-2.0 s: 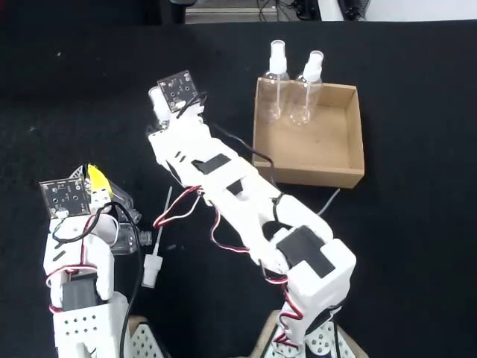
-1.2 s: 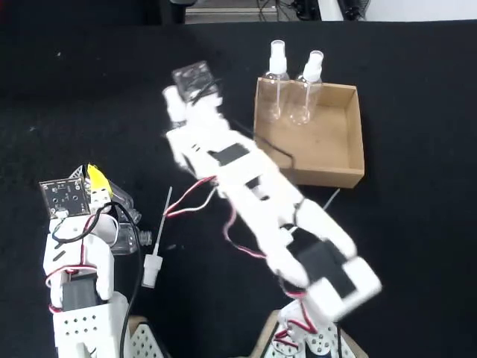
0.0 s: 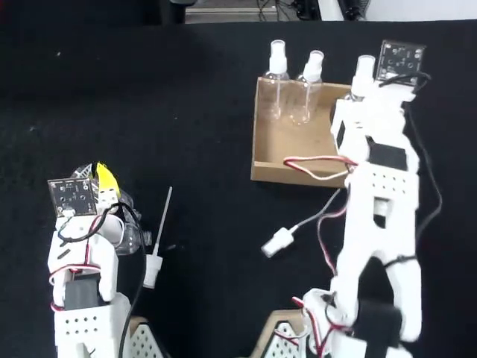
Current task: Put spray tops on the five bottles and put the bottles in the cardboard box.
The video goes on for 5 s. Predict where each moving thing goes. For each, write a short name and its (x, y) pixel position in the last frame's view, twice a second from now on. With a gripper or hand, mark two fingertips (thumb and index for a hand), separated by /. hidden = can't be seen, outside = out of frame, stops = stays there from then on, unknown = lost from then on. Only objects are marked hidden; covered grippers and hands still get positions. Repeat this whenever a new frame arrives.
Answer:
clear bottle with spray top: (354, 104) (351, 99) (346, 101) (344, 94) (344, 89) (344, 87) (344, 87) (345, 88) (345, 97) stops
right gripper: (334, 107)/(370, 113) (331, 102)/(366, 109) (329, 103)/(362, 109) (327, 95)/(360, 101) (327, 90)/(360, 96) (326, 88)/(359, 94) (324, 89)/(362, 94) (323, 90)/(363, 95) (329, 95)/(365, 100) (329, 101)/(367, 106) (333, 109)/(367, 114)
hand on the right: outside outside outside (386, 345)/(407, 326) (384, 342)/(409, 318) (378, 348)/(396, 317) (378, 357)/(391, 326) (412, 357)/(398, 325) outside outside outside

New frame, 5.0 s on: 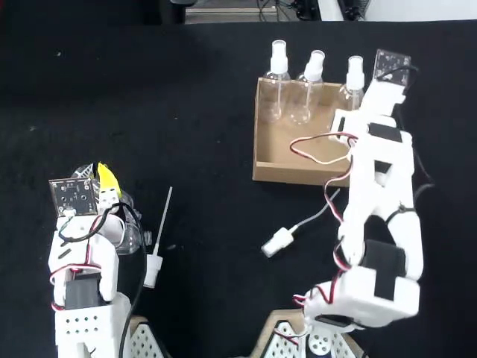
clear plastic bottle: (110, 239) (110, 239) (110, 239) (110, 239) (110, 239) (110, 239) (112, 239) (119, 243) (127, 246) (167, 256) (124, 242)
left gripper: (92, 164)/(99, 163) (92, 164)/(99, 163) (92, 169)/(99, 167) (91, 181)/(97, 182) (88, 218)/(96, 234) (95, 230)/(105, 267) (97, 227)/(106, 266) (103, 234)/(113, 269) (110, 241)/(119, 272) (149, 249)/(158, 278) (104, 239)/(124, 265)
right gripper: (333, 109)/(367, 114) (331, 107)/(364, 112) (336, 109)/(370, 113) (339, 115)/(373, 119) (334, 143)/(365, 145) (333, 174)/(362, 175) (331, 178)/(360, 179) (329, 182)/(358, 182) (326, 186)/(355, 185) (310, 210)/(335, 195) (274, 250)/(279, 222)

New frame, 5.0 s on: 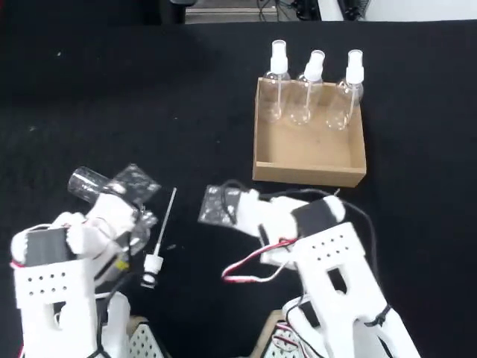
clear plastic bottle: (124, 242) (112, 235) (112, 235) (112, 235) (117, 228) (142, 195) (158, 169) (159, 155) (160, 140) (157, 130) (157, 130)
white spray top with tube: (294, 230) (294, 230) (294, 230) hidden hidden hidden (268, 109) (224, 73) (186, 42) (180, 34) (176, 36)
left gripper: (104, 239)/(124, 265) (91, 239)/(113, 265) (91, 239)/(113, 265) (91, 239)/(113, 265) (97, 233)/(119, 256) (125, 202)/(152, 215) (143, 179)/(173, 184) (144, 164)/(175, 168) (144, 150)/(177, 152) (142, 134)/(175, 136) (142, 134)/(175, 136)
right gripper: (274, 250)/(279, 222) (271, 254)/(268, 226) (279, 253)/(273, 232) (279, 246)/(275, 232) (274, 223)/(276, 209) (276, 144)/(291, 138) (257, 83)/(282, 82) (209, 48)/(239, 47) (167, 17)/(202, 17) (162, 7)/(197, 7) (159, 15)/(196, 13)

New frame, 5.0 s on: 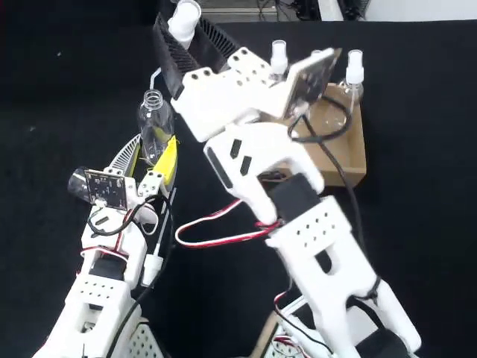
clear plastic bottle: (157, 130) (157, 130) (152, 124) (150, 124) (152, 124) (152, 124) (168, 129) (183, 134) (193, 135) (209, 129) (190, 131)
white spray top with tube: (176, 36) (166, 54) (161, 60) (150, 79) (148, 91) (146, 91) (164, 94) (181, 99) (193, 99) (197, 107) (157, 138)
left gripper: (142, 134)/(175, 136) (142, 134)/(175, 136) (139, 129)/(173, 132) (137, 127)/(172, 131) (138, 127)/(172, 130) (138, 126)/(173, 129) (153, 129)/(187, 134) (167, 132)/(200, 140) (175, 135)/(207, 147) (181, 139)/(204, 147) (185, 139)/(196, 140)
right gripper: (159, 15)/(196, 13) (151, 36)/(185, 36) (146, 39)/(179, 40) (128, 58)/(165, 56) (118, 78)/(170, 66) (155, 89)/(214, 76) (170, 123)/(223, 106) (165, 146)/(214, 128) (173, 144)/(217, 130) (182, 135)/(217, 125) (197, 128)/(243, 111)

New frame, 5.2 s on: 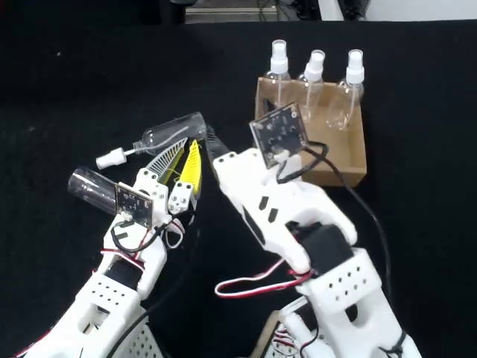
clear plastic bottle: (171, 135) (172, 135) (172, 135) (172, 135) (172, 135) (171, 144) (169, 167) (162, 171) (164, 176) (169, 180) (174, 183)
white spray top with tube: (134, 151) (134, 151) (134, 151) (134, 151) (134, 151) (134, 157) (132, 171) (124, 165) (125, 165) (125, 160) (124, 154)
left gripper: (187, 138)/(195, 140) (79, 135)/(92, 133) (73, 158)/(84, 155) (67, 181)/(76, 177) (65, 192)/(72, 188) (65, 194)/(72, 190) (65, 194)/(72, 190) (65, 194)/(72, 190) (65, 194)/(72, 190) (67, 193)/(75, 189) (70, 192)/(78, 188)
right gripper: (206, 125)/(262, 102) (202, 142)/(252, 118) (183, 149)/(211, 121) (163, 157)/(170, 124) (158, 162)/(155, 126) (159, 169)/(157, 133) (158, 183)/(155, 149) (146, 181)/(162, 154) (147, 182)/(168, 161) (149, 180)/(173, 162) (153, 178)/(178, 162)

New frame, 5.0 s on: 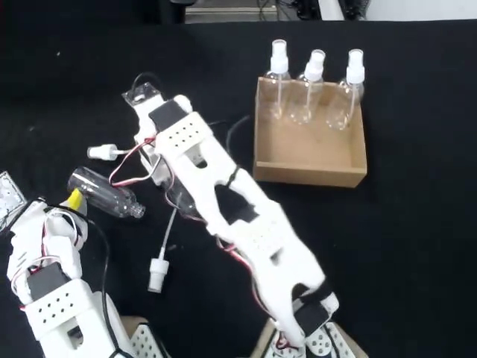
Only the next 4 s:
clear plastic bottle: (174, 183) (198, 193) (212, 205) (214, 205) (220, 196) (225, 193) stops
white spray top with tube: (124, 154) (128, 151) (131, 153) (131, 153) (131, 153) (129, 155) (127, 159) (122, 157) (110, 131)
left gripper: (70, 192)/(78, 188) (73, 189)/(81, 186) (77, 182)/(89, 180) (81, 170)/(99, 162) (88, 156)/(107, 132) (96, 149)/(113, 125) (101, 146)/(115, 130) (102, 138)/(115, 129) (93, 110)/(107, 103)
right gripper: (153, 178)/(178, 162) (176, 190)/(202, 173) (192, 206)/(219, 188) (196, 210)/(225, 191) (202, 203)/(234, 187) (206, 200)/(239, 185) stops

